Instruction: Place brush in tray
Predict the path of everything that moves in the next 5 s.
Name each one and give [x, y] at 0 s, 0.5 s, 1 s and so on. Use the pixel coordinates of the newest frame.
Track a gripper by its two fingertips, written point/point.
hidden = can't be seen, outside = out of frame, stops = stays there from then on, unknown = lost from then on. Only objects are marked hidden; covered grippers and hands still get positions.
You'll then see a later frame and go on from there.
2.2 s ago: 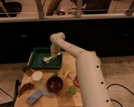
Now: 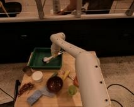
robot's right gripper: [54, 59]/[53, 57] [54, 60]/[52, 57] [55, 60]/[52, 57] [56, 62]/[50, 55] [56, 62]/[49, 54] [56, 62]/[49, 54] [56, 62]/[49, 54] stops

